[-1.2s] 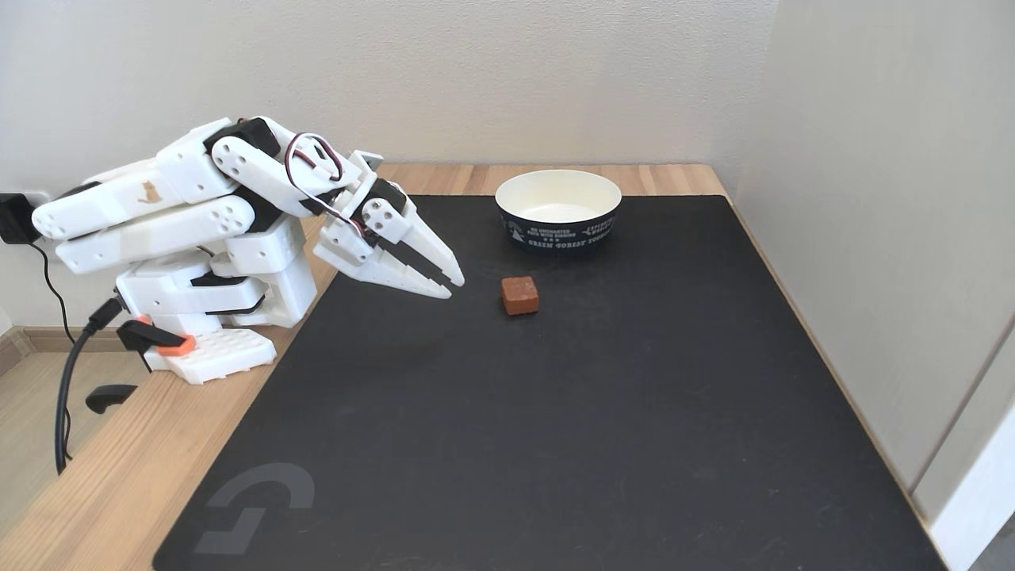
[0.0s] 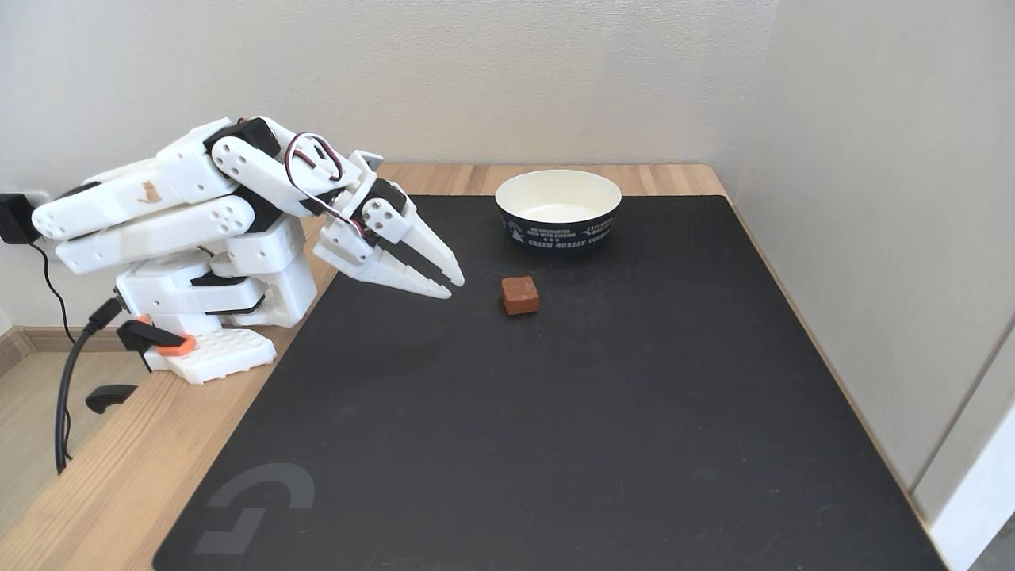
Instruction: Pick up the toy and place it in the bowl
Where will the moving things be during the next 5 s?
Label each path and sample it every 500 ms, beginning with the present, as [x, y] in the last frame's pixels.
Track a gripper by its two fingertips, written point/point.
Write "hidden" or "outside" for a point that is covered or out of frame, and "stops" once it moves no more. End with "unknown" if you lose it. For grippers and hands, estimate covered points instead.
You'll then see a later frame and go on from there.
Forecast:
brown toy block: [520, 295] [520, 295] [520, 295] [520, 295] [520, 295] [511, 296] [541, 213] [563, 145] [558, 188] [584, 220] [584, 220]
gripper: [454, 288]/[455, 288] [459, 287]/[492, 247] [438, 252]/[478, 208] [470, 261]/[525, 244] [482, 292]/[536, 281] [484, 318]/[502, 316] [549, 259]/[556, 256] [560, 145]/[563, 140] [534, 191]/[555, 170] [539, 183]/[539, 182] [468, 279]/[468, 278]

